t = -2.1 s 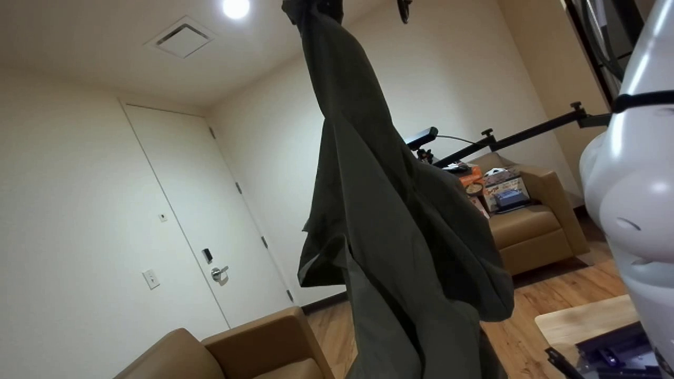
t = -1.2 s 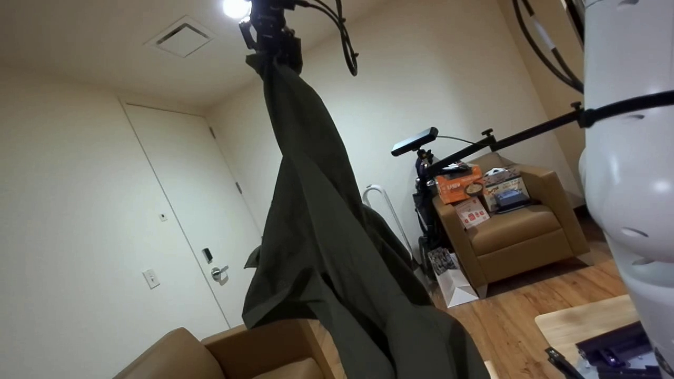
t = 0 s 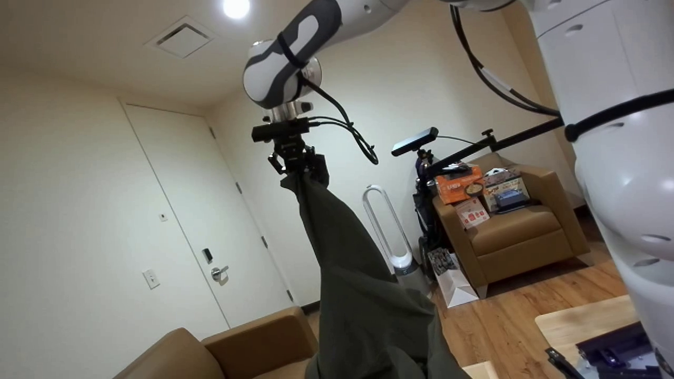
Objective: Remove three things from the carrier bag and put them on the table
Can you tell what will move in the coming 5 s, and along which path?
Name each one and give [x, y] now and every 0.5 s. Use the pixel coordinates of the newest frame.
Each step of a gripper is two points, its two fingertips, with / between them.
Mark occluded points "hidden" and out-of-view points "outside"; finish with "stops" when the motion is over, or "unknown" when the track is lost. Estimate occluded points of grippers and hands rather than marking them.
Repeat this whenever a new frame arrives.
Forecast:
dark green garment: [371, 314] [377, 329] [377, 336] [402, 349] [403, 355] [414, 367] [428, 374] stops
gripper: [301, 183]/[299, 183] [294, 239]/[292, 240] [312, 262]/[310, 263] [329, 298]/[327, 300] [337, 317]/[335, 318] [350, 349]/[349, 350] outside outside outside outside outside

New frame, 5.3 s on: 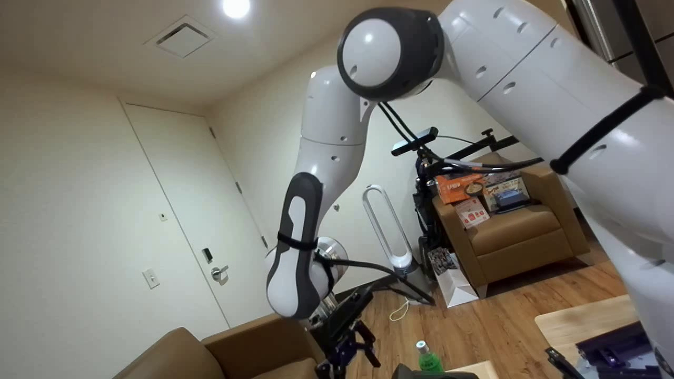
dark green garment: [432, 376] [432, 376] [432, 376] [432, 376] [432, 376] [432, 376] [432, 376] [428, 375] [424, 374] [416, 373] [416, 373]
gripper: [377, 367]/outside [367, 327]/[344, 358] [362, 323]/[340, 354] [354, 304]/[345, 336] [363, 309]/[361, 343] [375, 347]/outside [401, 377]/outside outside outside [380, 347]/[381, 350] [395, 334]/[407, 355]

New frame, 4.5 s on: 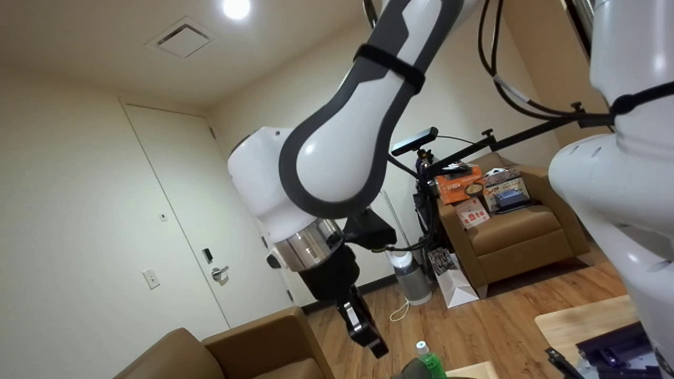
dark green garment: [416, 373] [416, 373] [416, 373] [416, 373] [416, 373] hidden hidden hidden hidden [417, 343] [415, 342]
gripper: [382, 351]/[383, 352] [392, 333]/[402, 352] [420, 340]/[465, 370] [402, 333]/[454, 353] [386, 354]/[443, 368] outside outside outside outside [402, 297]/[407, 297] [402, 266]/[406, 267]

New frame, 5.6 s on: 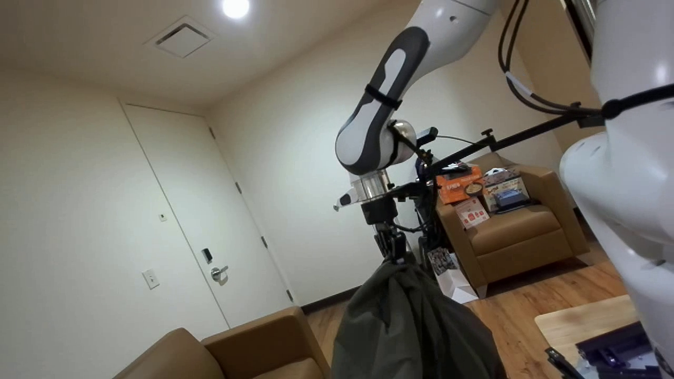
dark green garment: [413, 339] [411, 351] [414, 359] [417, 363] [415, 366] [417, 367] [444, 370] [460, 371] [471, 372] [470, 373] [460, 376]
gripper: [402, 273]/[403, 274] [397, 301]/[399, 302] [421, 321]/[421, 321] [417, 338]/[418, 339] [414, 345]/[414, 346] [430, 354]/[430, 354] outside outside [463, 373]/[465, 372] [467, 374]/[469, 372] outside

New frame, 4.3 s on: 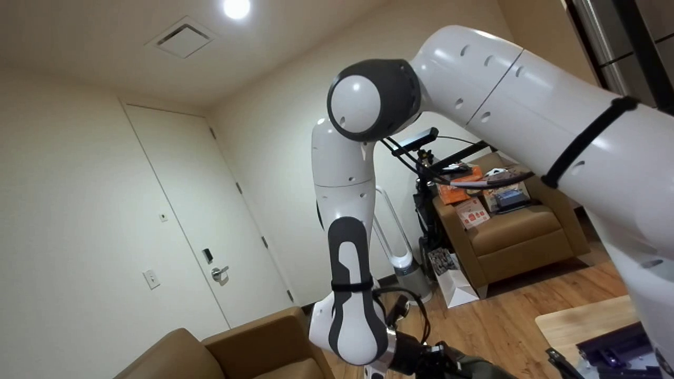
dark green garment: [476, 373] [464, 374] [456, 377] [451, 378] hidden hidden [450, 378] [445, 378] [442, 378] stops
gripper: [467, 374]/[469, 373] outside outside outside outside outside outside outside [369, 363]/[410, 357] [373, 366]/[413, 359] outside

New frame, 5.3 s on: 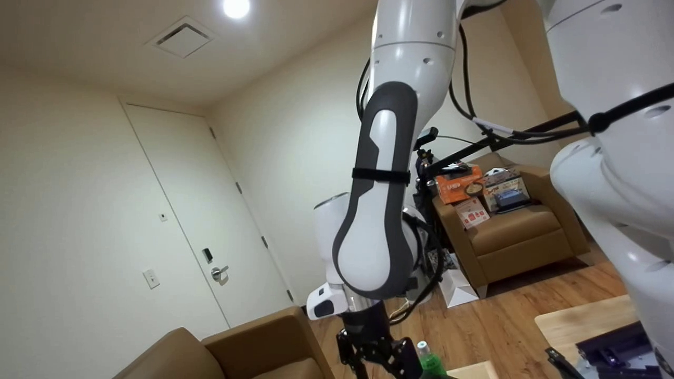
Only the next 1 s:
gripper: outside [353, 374]/outside [344, 373]/outside

